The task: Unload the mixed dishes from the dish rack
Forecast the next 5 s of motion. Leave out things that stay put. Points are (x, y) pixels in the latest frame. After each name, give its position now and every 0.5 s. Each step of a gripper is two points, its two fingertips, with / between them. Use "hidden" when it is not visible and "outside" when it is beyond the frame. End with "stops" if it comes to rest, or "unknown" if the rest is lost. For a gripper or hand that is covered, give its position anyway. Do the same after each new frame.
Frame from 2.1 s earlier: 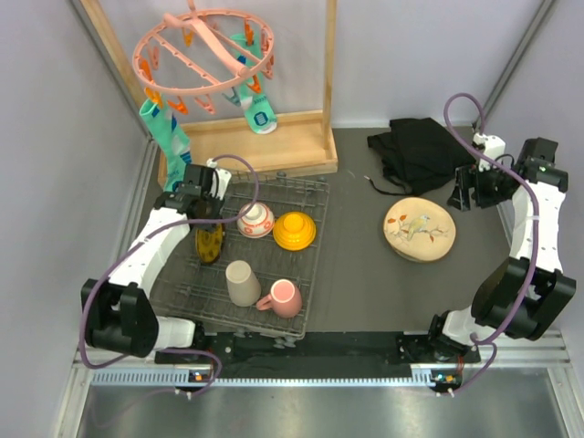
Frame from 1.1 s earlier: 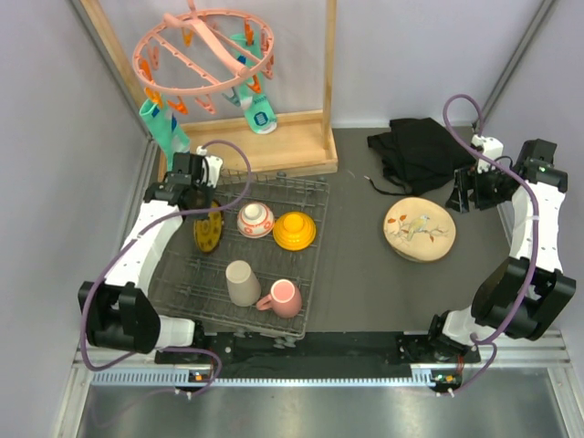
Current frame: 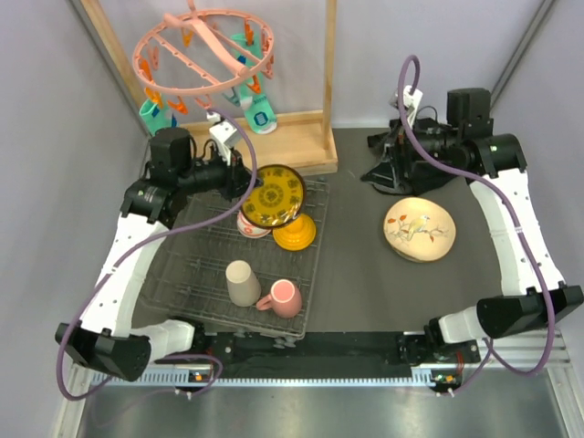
yellow patterned plate with dark rim: (272, 196) (296, 200) (301, 199) (304, 198) (311, 201) (378, 195) (410, 206) (422, 223) stops
robot's left gripper: (262, 180)/(263, 181) (287, 183)/(288, 185) (291, 181)/(292, 183) (293, 180)/(294, 182) (274, 162)/(295, 188) (262, 178)/(285, 201) (259, 186)/(281, 210) (258, 191)/(279, 215) stops
robot's right gripper: (360, 177)/(371, 153) (325, 187)/(332, 164) (313, 196)/(318, 176) (312, 192)/(312, 190) (318, 194)/(319, 193) (396, 188)/(397, 187) (423, 214)/(423, 214) (431, 225)/(431, 225) (428, 226)/(432, 228) (427, 226)/(434, 228) (435, 220)/(446, 222)

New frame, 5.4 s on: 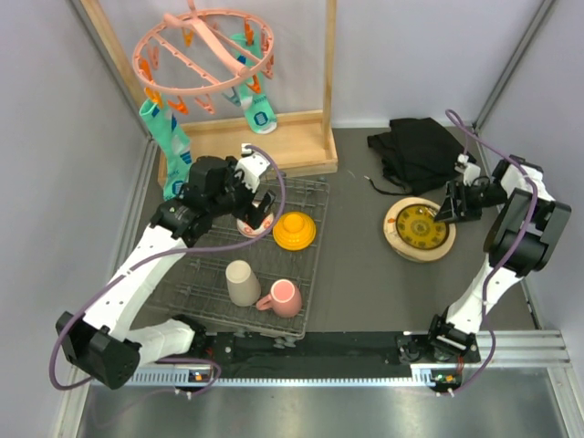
robot's left gripper: (246, 188)/(271, 210) (231, 187)/(257, 206) (239, 195)/(261, 214) (239, 198)/(259, 214) (242, 205)/(261, 220) (245, 206)/(261, 218) (246, 208)/(261, 220) (247, 209)/(259, 217) (247, 209)/(259, 217) (248, 208)/(260, 216) (246, 201)/(258, 209)
robot's right gripper: (435, 221)/(447, 222) (433, 202)/(450, 198) (424, 196)/(441, 189) (422, 199)/(440, 191) (422, 198)/(439, 190) (420, 201)/(438, 194) (420, 201)/(437, 194) (418, 205)/(435, 198) (418, 207)/(434, 200) stops

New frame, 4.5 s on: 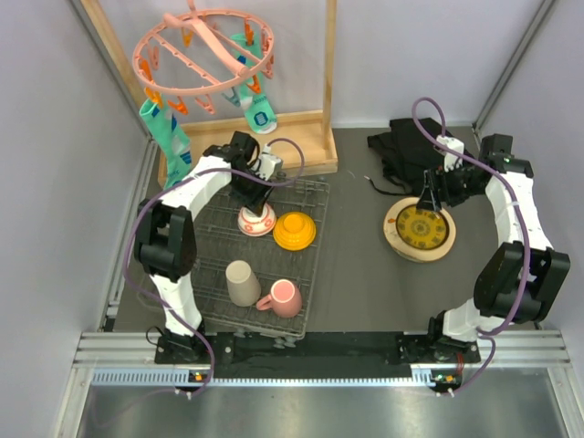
white and red patterned bowl: (256, 218) (255, 208) (267, 197) (283, 180) (287, 169) (287, 167) (286, 169) (286, 167) (285, 166) (285, 168) (288, 173)
robot's left gripper: (248, 207)/(260, 215) (245, 199)/(257, 207) (248, 188)/(258, 192) (274, 175)/(276, 175) (275, 158)/(272, 158) stops
robot's right gripper: (417, 207)/(433, 200) (410, 205)/(426, 197) (363, 188)/(376, 172) (345, 169)/(354, 155) (322, 172)/(329, 159) (305, 160)/(311, 145) (294, 160)/(299, 147) (286, 158)/(289, 151) (287, 155)/(288, 152) (288, 156)/(289, 154) (290, 160)/(291, 159)

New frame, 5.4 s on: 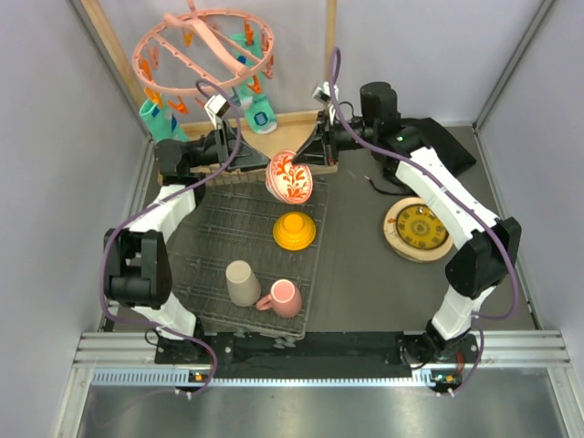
white and red patterned bowl: (289, 177) (291, 179) (311, 172) (345, 186) (358, 199) (359, 210) stops
robot's left gripper: (273, 162)/(268, 158) (266, 158)/(261, 155) (248, 150)/(244, 148) (239, 153)/(244, 150) (230, 172)/(241, 171) (228, 182)/(241, 182) (225, 192)/(239, 195) (225, 194)/(239, 198) (228, 200)/(242, 204) (240, 207)/(257, 215) (266, 208)/(281, 222)
robot's right gripper: (291, 161)/(291, 160) (294, 165)/(294, 165) (313, 159)/(314, 159) (361, 166)/(361, 166) (375, 200)/(375, 199) (371, 202)/(372, 202) (369, 200)/(369, 200) (369, 202)/(369, 202) (368, 203)/(370, 202) (367, 205)/(376, 199) (371, 188)/(384, 180)

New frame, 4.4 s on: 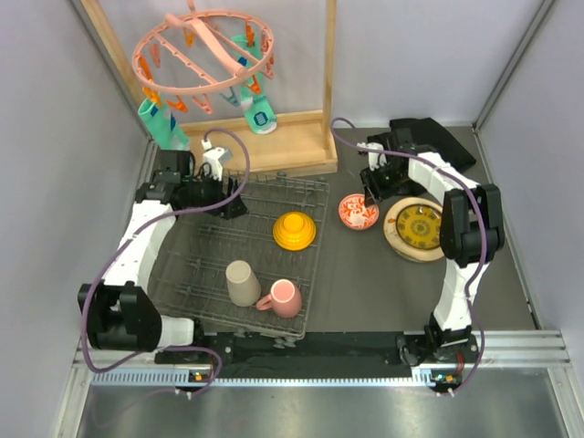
plain yellow bowl: (294, 231) (294, 231) (294, 231) (294, 231) (294, 231) (294, 231) (294, 231) (294, 230) (293, 230) (292, 225) (293, 210)
robot's left gripper: (233, 205)/(249, 212) (262, 207)/(278, 220) (275, 205)/(290, 220) (284, 209)/(300, 227) (287, 212)/(302, 230) (287, 214)/(303, 231) (289, 215)/(303, 231) (290, 216)/(302, 229) (290, 215)/(301, 227) (288, 212)/(299, 225) (285, 198)/(297, 211)
robot's right gripper: (366, 205)/(375, 201) (370, 191)/(383, 183) (371, 188)/(390, 176) (373, 190)/(393, 178) (374, 192)/(394, 180) (374, 194)/(394, 181) (374, 197)/(393, 184) (374, 197)/(393, 185) (373, 199)/(393, 186) (373, 200)/(393, 187) (372, 184)/(390, 175)

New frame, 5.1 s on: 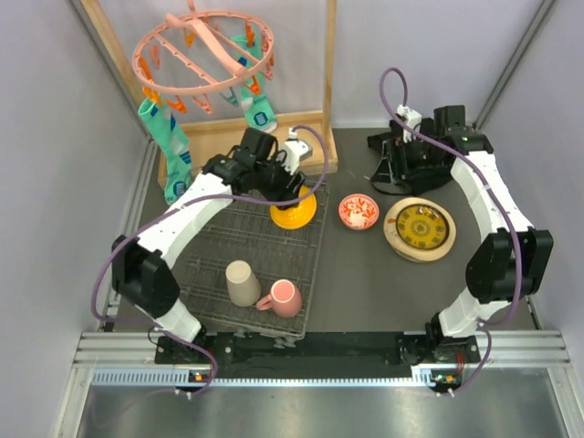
plain yellow bowl: (293, 207) (297, 180) (304, 178) (300, 168) (298, 169) (298, 170) (295, 169) (294, 170) (297, 171) (323, 169) (357, 183)
robot's left gripper: (284, 191)/(297, 203) (282, 165)/(291, 172) (292, 162)/(293, 163) (289, 154)/(287, 154) (288, 155)/(287, 155) (288, 157)/(287, 156) (285, 154)/(284, 153) (283, 151)/(282, 150) (272, 150)/(271, 148) (252, 141)/(250, 140) (249, 148)/(253, 147)
robot's right gripper: (371, 180)/(387, 173) (362, 181)/(370, 176) (348, 174)/(355, 167) (317, 170)/(324, 160) (310, 164)/(316, 153) (300, 165)/(305, 156) (304, 160)/(304, 160) (305, 163)/(305, 163) (307, 164)/(307, 164) (338, 157)/(338, 157) (378, 187)/(378, 187)

